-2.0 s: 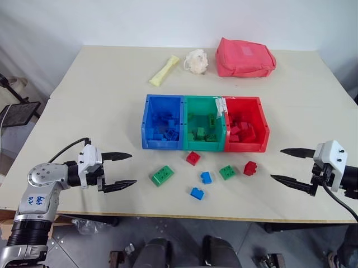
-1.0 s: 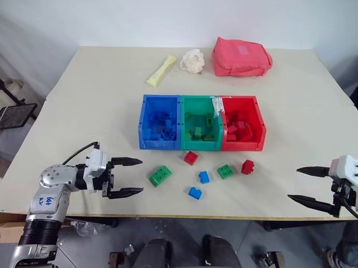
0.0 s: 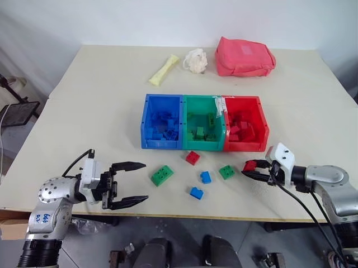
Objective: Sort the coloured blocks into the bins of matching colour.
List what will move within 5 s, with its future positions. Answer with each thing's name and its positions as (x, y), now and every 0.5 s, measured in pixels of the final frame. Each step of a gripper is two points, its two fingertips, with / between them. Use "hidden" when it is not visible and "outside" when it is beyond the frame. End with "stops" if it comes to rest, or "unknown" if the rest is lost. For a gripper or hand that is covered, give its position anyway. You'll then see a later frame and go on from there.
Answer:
red block: (249, 166) (260, 113) (237, 124) (234, 124) (234, 124) (234, 124) hidden hidden hidden (232, 123) (233, 123)
small green block: (227, 172) (225, 171) (227, 172) (225, 171) (224, 170) (225, 168) (219, 138) (196, 123) (191, 120) (195, 119) (196, 119)
left gripper: (147, 165)/(149, 197) (150, 135)/(160, 160) (154, 127)/(165, 151) (154, 155)/(153, 184) (149, 162)/(149, 192) (147, 167)/(149, 198) (147, 142)/(156, 171) (147, 126)/(160, 151) (147, 135)/(155, 160) (144, 153)/(146, 180) (145, 163)/(146, 193)
right gripper: (246, 162)/(241, 172) (260, 108)/(248, 118) (252, 94)/(234, 113) (267, 160)/(260, 185) (254, 163)/(248, 184) (227, 162)/(225, 178) (218, 131)/(214, 147) (208, 103)/(197, 124) (227, 120)/(219, 145) (260, 156)/(256, 182) (213, 161)/(210, 187)

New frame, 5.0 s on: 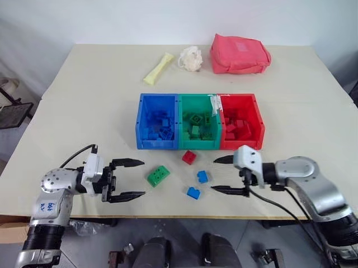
blue block: (202, 177) (202, 176) (185, 158) (164, 137) (154, 121) (156, 121) (157, 121) (157, 121) (157, 121) (154, 121) (151, 122)
blue block: (194, 193) (193, 193) (192, 193) (191, 193) (190, 193) (191, 193) (192, 193) (189, 183) (185, 171) (170, 141) (155, 122)
joined blue, green and red bins: (200, 122) (199, 122) (197, 122) (195, 122) (195, 122) (197, 122) (197, 122) (198, 122) (198, 122) (195, 122) (191, 122)
left gripper: (145, 163)/(146, 193) (144, 169)/(147, 199) (138, 157)/(147, 184) (131, 142)/(146, 164) (131, 137)/(147, 160) (139, 154)/(146, 181) (145, 158)/(148, 185) (146, 158)/(151, 185) (147, 156)/(154, 184) (141, 145)/(153, 170) (138, 141)/(152, 164)
right gripper: (213, 161)/(210, 187) (200, 169)/(199, 183) (185, 147)/(183, 165) (167, 120)/(162, 143) (172, 114)/(166, 141) (212, 151)/(210, 179) (218, 166)/(215, 193) (202, 166)/(199, 185) (190, 164)/(188, 176) (178, 136)/(175, 153) (170, 116)/(165, 142)

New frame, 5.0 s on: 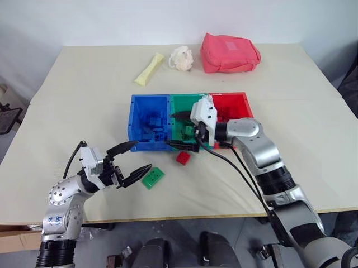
red block: hidden hidden (229, 123) (231, 123) (233, 123) (236, 124) (238, 124) (238, 124) (239, 124) (240, 125) hidden
small green block: hidden hidden (192, 119) (195, 119) (196, 119) (199, 119) (201, 118) (201, 118) (201, 118) hidden hidden
blue block: (151, 122) (153, 121) (154, 121) (157, 121) (159, 121) (161, 120) (164, 118) stops
blue block: (155, 122) (156, 121) (158, 121) (161, 121) (163, 121) (165, 120) (168, 118) stops
red block: (183, 158) (184, 158) (186, 158) (188, 157) (189, 157) (191, 158) (194, 158) (197, 158) (209, 145) (229, 125) (236, 121)
long green block: (153, 178) (154, 178) (155, 177) (157, 176) (159, 176) (160, 176) (162, 175) (162, 175) (163, 175) (164, 174) hidden
joined blue, green and red bins: (191, 122) (193, 122) (195, 122) (198, 122) (200, 122) (203, 122) (205, 121) stops
left gripper: (138, 141)/(152, 164) (138, 155)/(149, 179) (137, 168)/(146, 194) (149, 162)/(159, 188) (175, 150)/(187, 174) (185, 151)/(197, 173) (190, 149)/(201, 169) (195, 153)/(200, 164) (206, 140)/(212, 151) (229, 114)/(240, 130) (240, 98)/(256, 122)
right gripper: (170, 116)/(165, 142) (196, 135)/(194, 161) (222, 155)/(223, 181) (230, 154)/(231, 181) (234, 152)/(232, 180) (240, 158)/(235, 185) (245, 163)/(238, 188) (249, 161)/(241, 186) (261, 153)/(250, 176) (282, 141)/(263, 160) (289, 139)/(266, 156)

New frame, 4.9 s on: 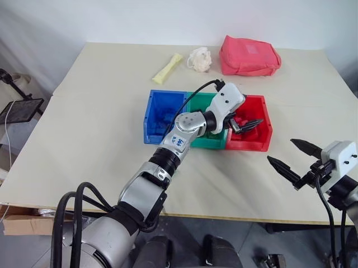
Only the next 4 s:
long green block: hidden (161, 175) (159, 175) (159, 175) (160, 175) (160, 175) (179, 157) (197, 134) (204, 128)
joined blue, green and red bins: (208, 121) (202, 120) (200, 120) (201, 121) (202, 121) (201, 121) (202, 121) stops
left gripper: (246, 96)/(263, 119) (213, 108)/(224, 133) (152, 150)/(158, 175) (127, 174)/(134, 199) (144, 169)/(152, 193) (158, 165)/(166, 185) (175, 151)/(182, 164) (197, 112)/(207, 128) (193, 102)/(206, 124)
right gripper: (290, 140)/(267, 156) (286, 136)/(265, 155) (263, 144)/(256, 170) (247, 151)/(248, 180) (243, 154)/(243, 183) (239, 157)/(241, 186) (245, 156)/(243, 185) (249, 149)/(241, 176) (251, 146)/(240, 173)

